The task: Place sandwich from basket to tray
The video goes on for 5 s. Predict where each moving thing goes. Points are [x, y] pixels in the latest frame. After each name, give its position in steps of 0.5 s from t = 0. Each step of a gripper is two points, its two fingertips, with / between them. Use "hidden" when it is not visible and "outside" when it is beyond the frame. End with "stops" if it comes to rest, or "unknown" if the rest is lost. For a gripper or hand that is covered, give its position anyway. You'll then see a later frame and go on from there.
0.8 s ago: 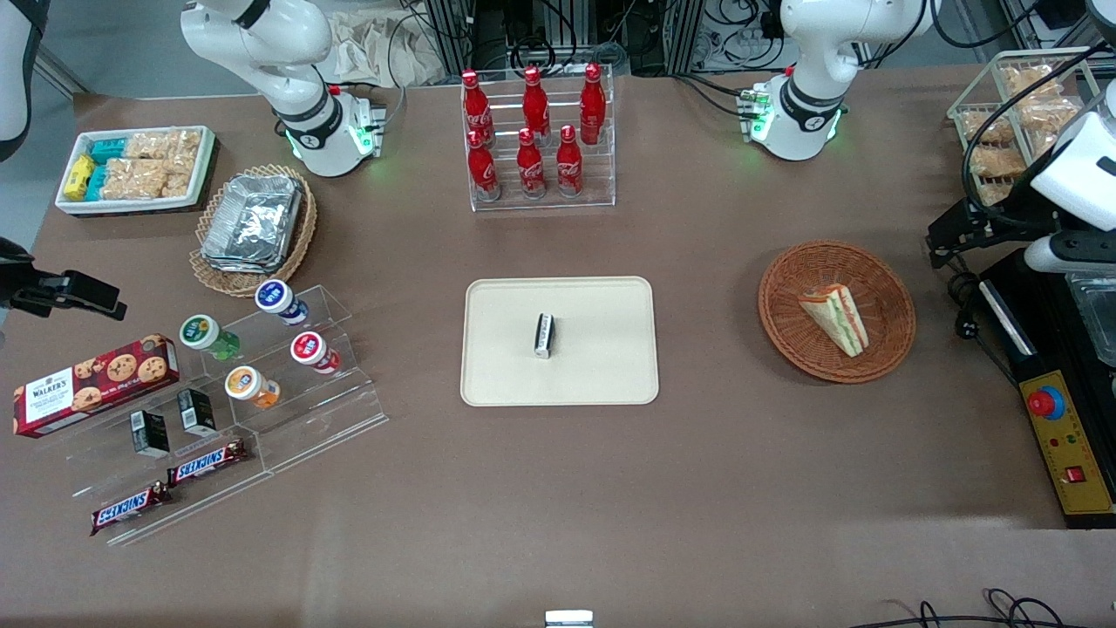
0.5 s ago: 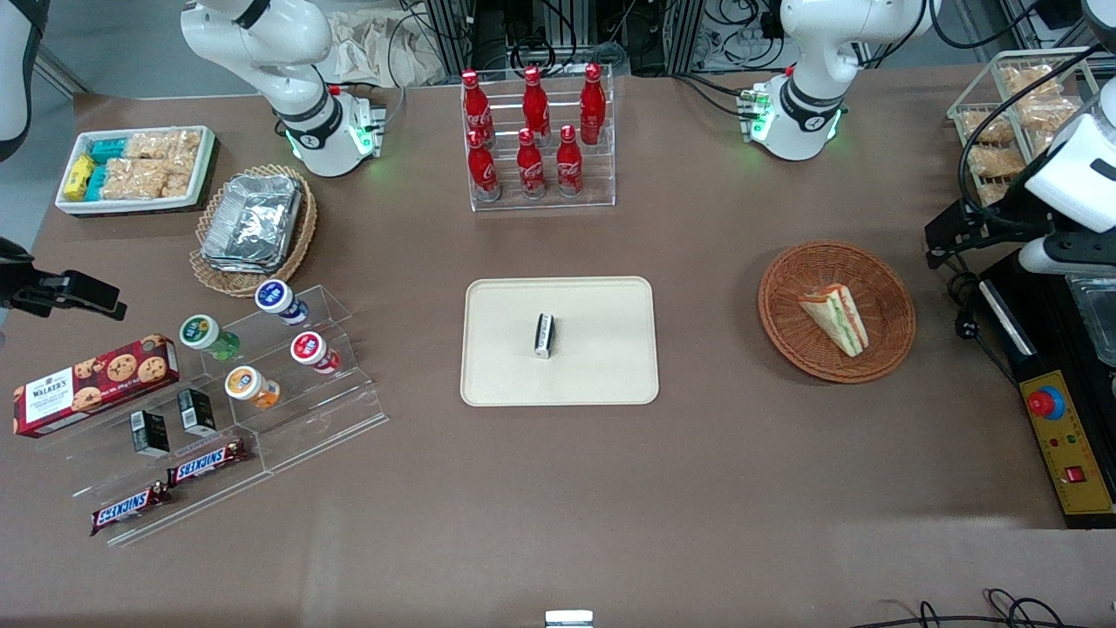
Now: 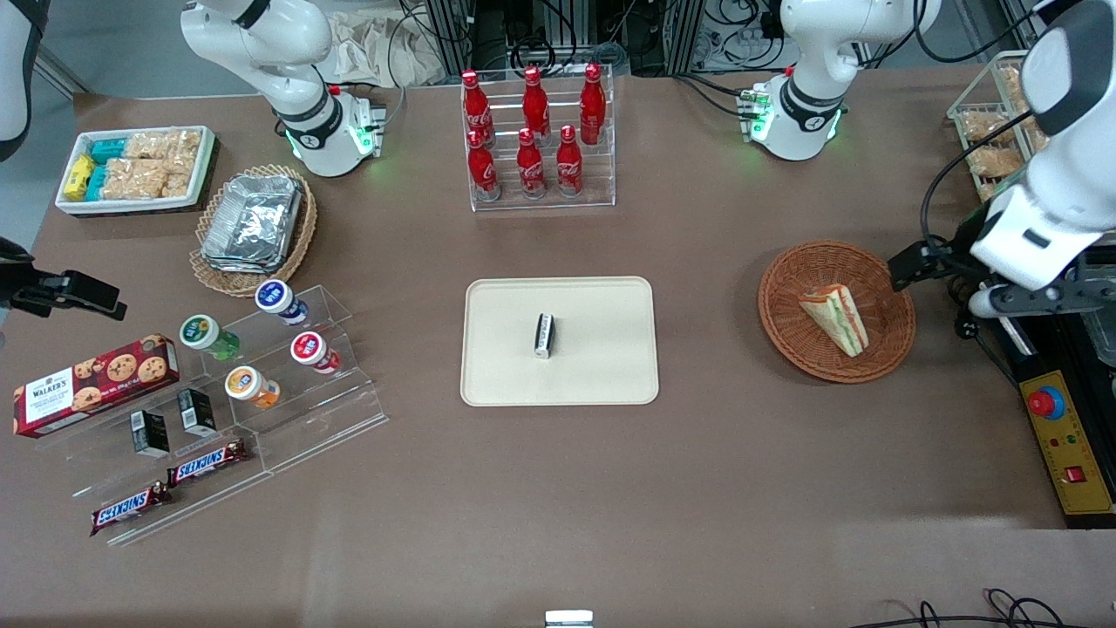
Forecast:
triangular wrapped sandwich: [837, 318] [837, 318] [837, 318] [837, 318] [837, 318] [829, 319] [807, 321] [785, 324] [725, 332] [651, 351] [628, 350]
gripper: [895, 286]/[961, 281] [854, 313]/[900, 291] [834, 317]/[871, 292] [829, 322]/[863, 296] [823, 328]/[854, 303] [829, 322]/[842, 312] [856, 310]/[865, 305] [846, 305]/[859, 302] [708, 312]/[720, 309] [633, 350]/[643, 348] [621, 342]/[630, 341]

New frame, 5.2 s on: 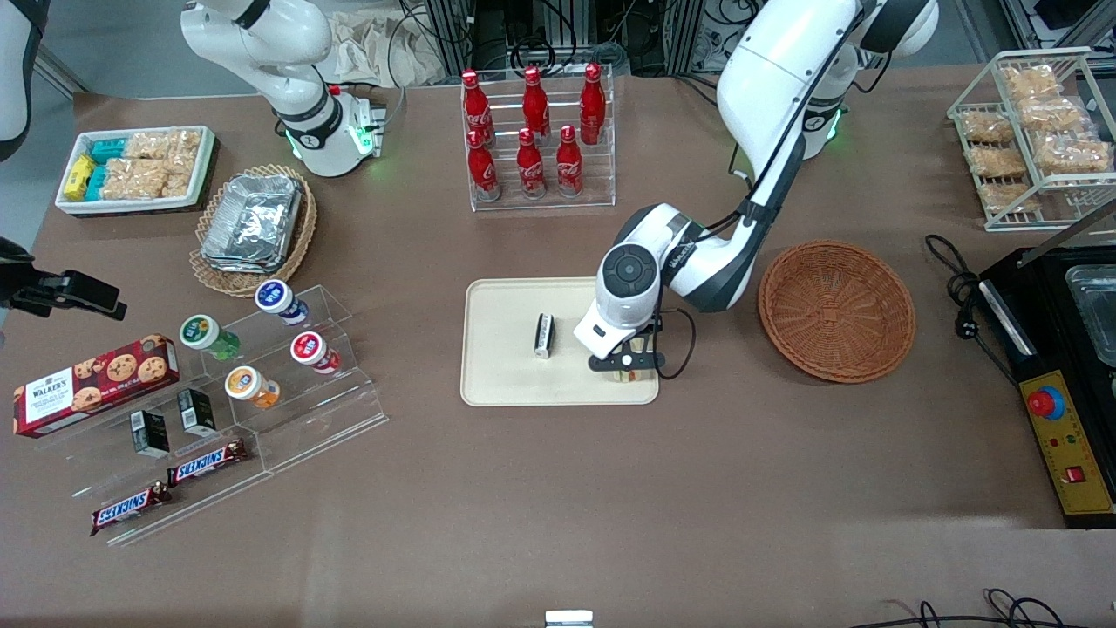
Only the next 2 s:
gripper: [619, 338]/[628, 337] [607, 342]/[646, 339] [666, 360]/[719, 349] [783, 312]/[845, 296] [885, 269]/[953, 262]

